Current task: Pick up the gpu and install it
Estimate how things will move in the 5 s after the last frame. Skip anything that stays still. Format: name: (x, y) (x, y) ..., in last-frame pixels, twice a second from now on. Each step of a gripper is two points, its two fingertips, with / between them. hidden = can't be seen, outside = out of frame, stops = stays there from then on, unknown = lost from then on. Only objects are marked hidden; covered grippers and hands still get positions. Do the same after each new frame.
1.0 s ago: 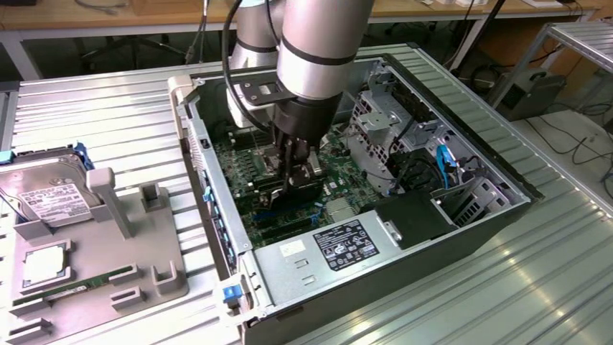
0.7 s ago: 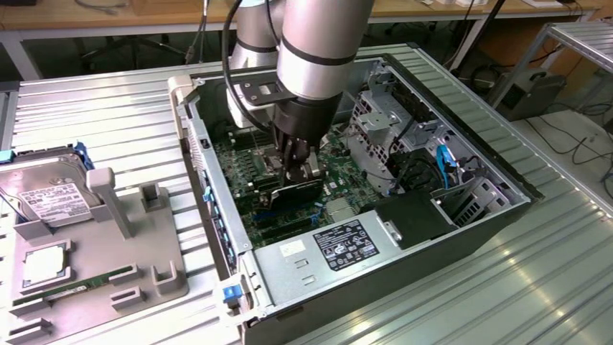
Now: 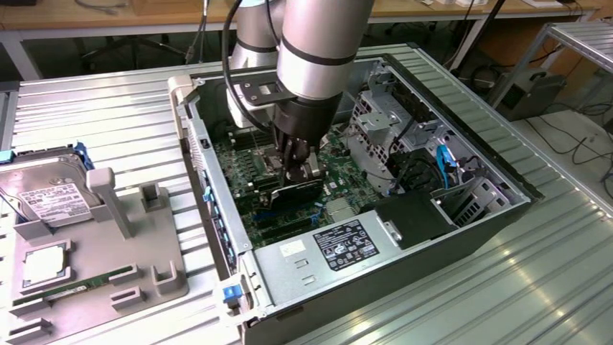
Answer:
gripper: (334, 178)/(334, 178) (334, 178)/(334, 178) (334, 178)/(334, 178) (328, 182)/(328, 182) (326, 184)/(326, 184) stops

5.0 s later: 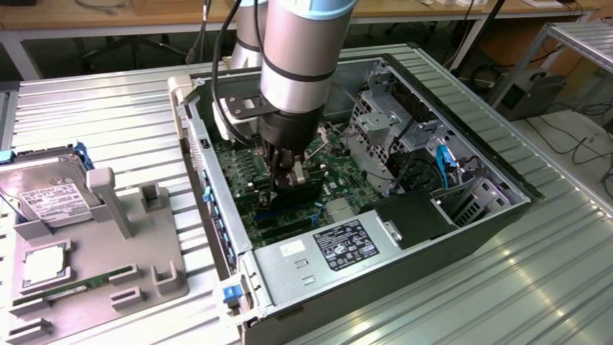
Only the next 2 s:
gripper: (322, 185)/(322, 185) (322, 186)/(322, 187) (322, 184)/(322, 184) (325, 174)/(325, 174) (325, 171)/(326, 171)

